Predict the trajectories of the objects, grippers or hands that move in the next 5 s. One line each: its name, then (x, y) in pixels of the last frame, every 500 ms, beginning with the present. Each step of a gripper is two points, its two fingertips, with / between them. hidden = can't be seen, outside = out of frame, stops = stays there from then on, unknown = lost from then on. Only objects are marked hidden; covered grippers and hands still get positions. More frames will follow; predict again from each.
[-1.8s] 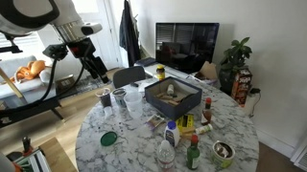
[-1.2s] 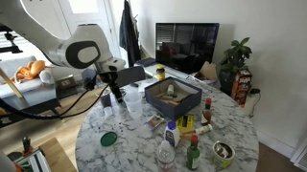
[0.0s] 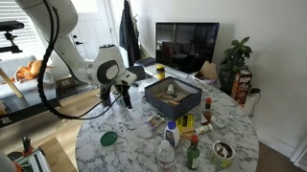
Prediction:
gripper: (131, 108)/(128, 99) (132, 105)/(129, 96) (120, 96)/(115, 87) (120, 98)/(115, 90) (122, 102)/(117, 92) (122, 102)/(118, 93) (121, 103)/(118, 96) (120, 102)/(120, 100) (121, 101)/(121, 100) (121, 100)/(121, 99) (121, 105)/(121, 105)

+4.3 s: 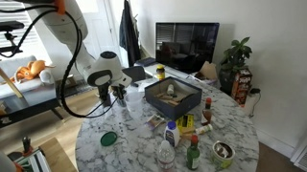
white patterned cup: (121, 99) (121, 102) (121, 105) stops
gripper: (122, 99)/(122, 99) (121, 104)/(120, 103) (120, 106)/(120, 105) (119, 105)/(115, 99) (110, 92)/(104, 85) (100, 99)/(95, 91) (101, 101)/(96, 92) (99, 102)/(97, 93) (100, 101)/(100, 93) (101, 102)/(102, 96) (102, 100)/(102, 99)

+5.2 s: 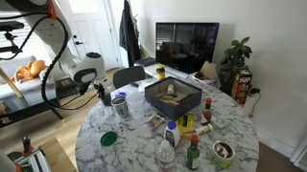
clear cup with dark contents: (106, 97) (105, 82) (108, 78) (111, 88) (113, 94) (116, 98) (115, 103) stops
gripper: (103, 99)/(103, 98) (103, 85)/(103, 84) (105, 77)/(105, 76) (109, 89)/(109, 88) (112, 96)/(112, 96) (113, 102)/(113, 101) (112, 105)/(112, 104) (113, 104)/(113, 101) (114, 103)/(115, 94) (113, 102)/(114, 92) (115, 100)/(115, 95)

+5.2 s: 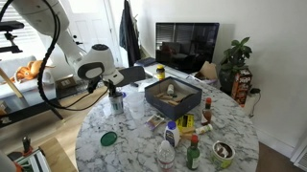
gripper: (115, 98)/(115, 95) (116, 95)/(116, 94) (115, 96)/(115, 90) (102, 107)/(107, 97) (97, 109)/(103, 98) (96, 116)/(107, 107) (100, 119)/(111, 112) (103, 121)/(111, 117) (102, 119)/(113, 115) (103, 119)/(108, 117) (105, 119)/(107, 118)

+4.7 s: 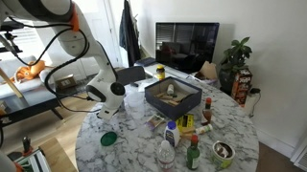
small translucent plastic cup: hidden hidden hidden hidden hidden hidden hidden (97, 100) (105, 93) (108, 91) (113, 91)
gripper: (104, 119)/(107, 118) (105, 119)/(107, 118) (101, 118)/(110, 115) (102, 117)/(107, 115) (102, 118)/(103, 117) (102, 116)/(102, 116) (95, 111)/(96, 111) (102, 100)/(103, 100) (109, 93)/(110, 93) (113, 89)/(113, 88) (118, 90)/(119, 90)

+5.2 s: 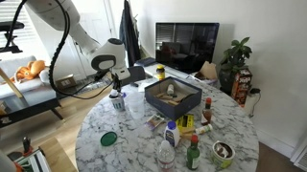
small translucent plastic cup: (114, 94) (115, 94) (117, 96) (117, 97) (117, 97) (115, 97) (114, 94) (115, 91) (115, 87) (118, 80) (122, 73)
gripper: (119, 92)/(120, 91) (122, 91)/(122, 90) (122, 94)/(122, 93) (121, 97)/(121, 96) (121, 98)/(121, 97) (119, 97)/(120, 97) (118, 94)/(118, 93) (119, 91)/(119, 90) (120, 88)/(121, 87) (121, 79)/(122, 79) (126, 69)/(127, 69)

